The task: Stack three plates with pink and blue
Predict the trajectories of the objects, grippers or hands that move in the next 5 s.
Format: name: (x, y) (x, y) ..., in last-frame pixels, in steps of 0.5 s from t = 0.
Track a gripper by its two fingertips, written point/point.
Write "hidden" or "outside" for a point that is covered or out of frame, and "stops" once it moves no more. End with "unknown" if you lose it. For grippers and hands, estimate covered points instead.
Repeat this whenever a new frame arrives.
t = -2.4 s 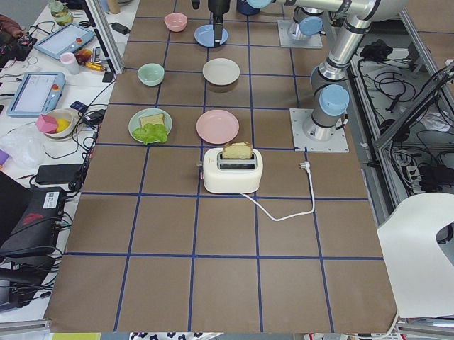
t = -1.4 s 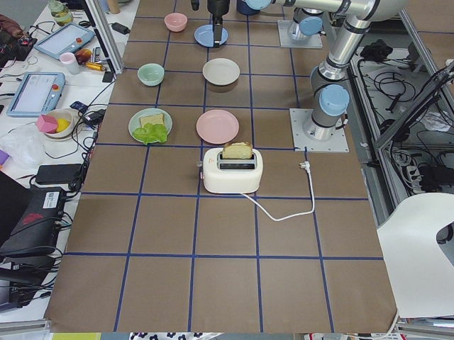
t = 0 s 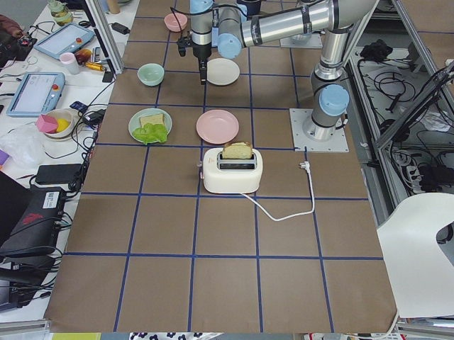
pink plate: (218, 126) (218, 126) (218, 126) (218, 126) (218, 126) (218, 126) (218, 126) (216, 127) (212, 128) (208, 130) (198, 121)
robot's left gripper: (204, 84)/(203, 74) (209, 98)/(207, 89) (214, 103)/(211, 97) (215, 108)/(213, 103) (213, 111)/(210, 106) (211, 113)/(208, 108) (210, 114)/(208, 110) (211, 114)/(209, 112) (210, 115)/(210, 114) (206, 117)/(206, 117) (200, 111)/(200, 110)
robot's right gripper: (213, 20)/(213, 12) (211, 22)/(210, 14) (211, 28)/(211, 20) (213, 32)/(212, 26) (212, 30)/(212, 29) (210, 22)/(210, 21) (209, 17)/(209, 17) (214, 27)/(214, 26) (215, 31)/(214, 28) (214, 30)/(214, 28) (212, 28)/(212, 26)

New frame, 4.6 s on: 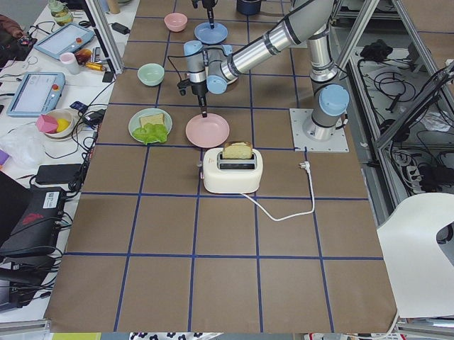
pink plate: (207, 130) (197, 120) (192, 104) (187, 88) (186, 76) (191, 72) (196, 67) (209, 66) (216, 67) (221, 68) (221, 68)
blue plate: (211, 33) (211, 33) hidden hidden hidden hidden (210, 31) (209, 30) (208, 27) stops
robot's left gripper: (205, 117)/(205, 117) (199, 109)/(199, 109) (196, 92)/(196, 91) (194, 76)/(195, 76) (194, 68)/(194, 68) (196, 63)/(196, 63) (205, 60)/(205, 60) (216, 59)/(217, 59) (222, 59)/(222, 58) stops
robot's right gripper: (214, 30)/(214, 29) (212, 28)/(212, 26) (211, 26)/(211, 25) (210, 25)/(210, 23) (208, 21)/(207, 19) (209, 23)/(209, 21) (211, 25)/(211, 24) (210, 22)/(210, 22) (208, 15)/(208, 15) stops

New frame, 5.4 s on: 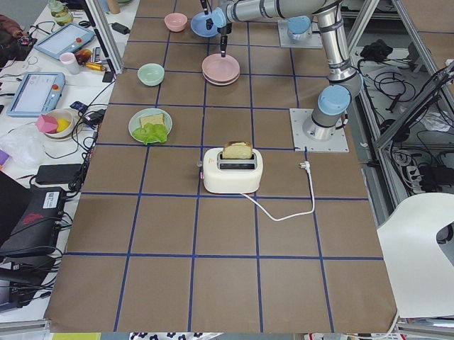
blue plate: (207, 25) (207, 25) (207, 26) (208, 32) (211, 43) (213, 54) (217, 62) (221, 69) stops
robot's left gripper: (224, 58)/(224, 57) (224, 59)/(224, 59) (220, 55)/(222, 51) (212, 44)/(214, 38) (201, 38)/(204, 30) (193, 38)/(197, 28) (187, 38)/(190, 27) (184, 40)/(189, 27) (195, 34)/(200, 20) (214, 37)/(216, 23) (225, 45)/(227, 30)
robot's right gripper: (208, 16)/(208, 15) (208, 16)/(208, 16) (208, 16)/(208, 16) (209, 18)/(209, 18) (211, 27)/(211, 26) (216, 44)/(216, 44) (222, 55)/(222, 55) (218, 56)/(218, 53) (208, 34)/(208, 25) (210, 1)/outside outside

